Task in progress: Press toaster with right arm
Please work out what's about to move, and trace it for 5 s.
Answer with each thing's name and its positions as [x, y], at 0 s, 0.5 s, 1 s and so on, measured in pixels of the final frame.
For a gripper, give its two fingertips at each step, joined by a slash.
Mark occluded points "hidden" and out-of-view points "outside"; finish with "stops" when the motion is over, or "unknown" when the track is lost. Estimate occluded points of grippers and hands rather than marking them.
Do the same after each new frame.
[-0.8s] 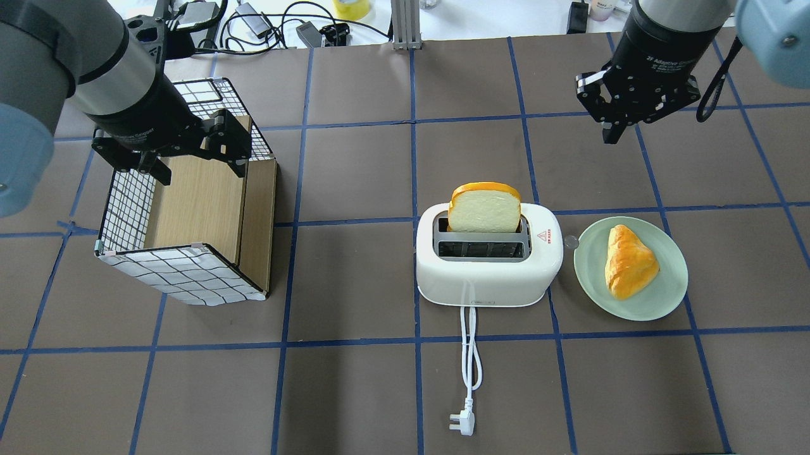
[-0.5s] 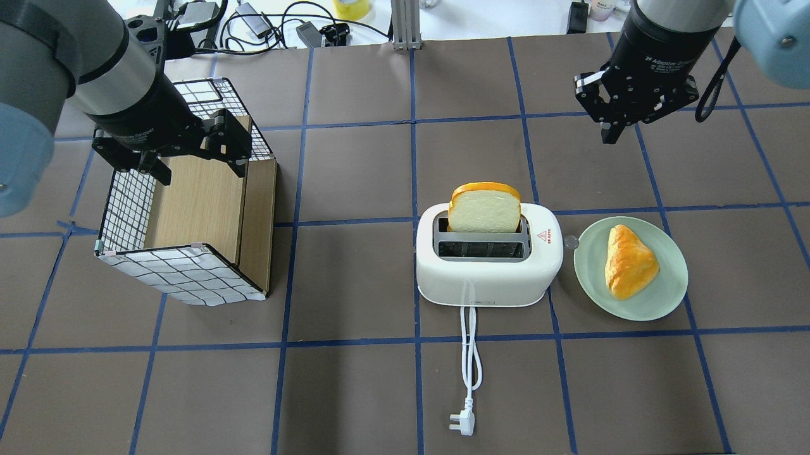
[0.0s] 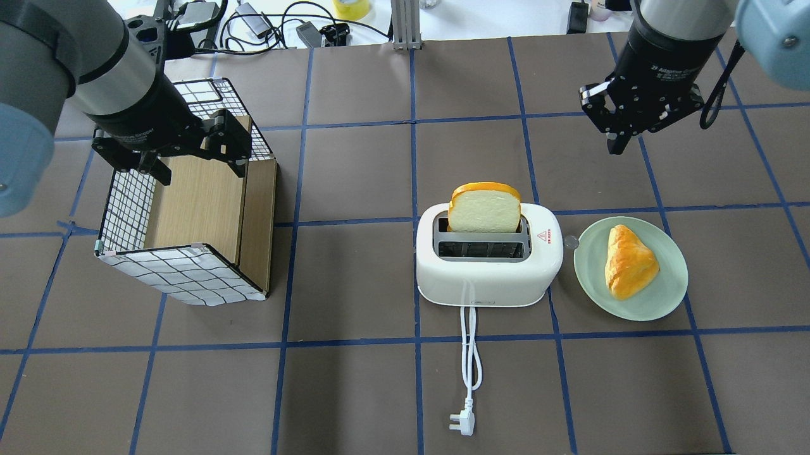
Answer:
slice of bread: [485, 212] [485, 212] [485, 212] [485, 212] [485, 213] [485, 215] [487, 219] [484, 226] [480, 232] stops
robot's right gripper: [612, 157]/[613, 157] [603, 199]/[604, 199] [591, 227]/[591, 227] [576, 234]/[576, 234] [570, 239]/[570, 239] [573, 241]/[574, 241] [575, 243]/[575, 243] [570, 244]/[570, 244] [567, 249]/[568, 249] stops

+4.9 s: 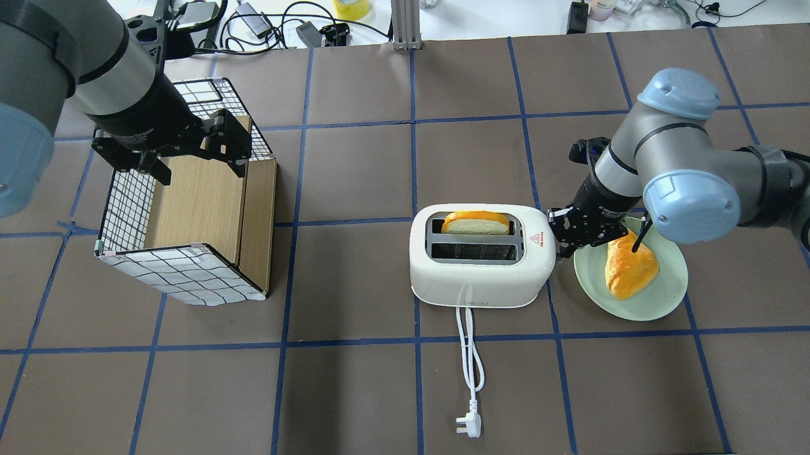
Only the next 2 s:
slice of bread: [476, 238] [477, 222] [477, 212] stops
robot's right gripper: [565, 254]/[565, 254] [568, 247]/[569, 247] [601, 200]/[601, 200] [618, 136]/[621, 136] [589, 94]/[649, 97]

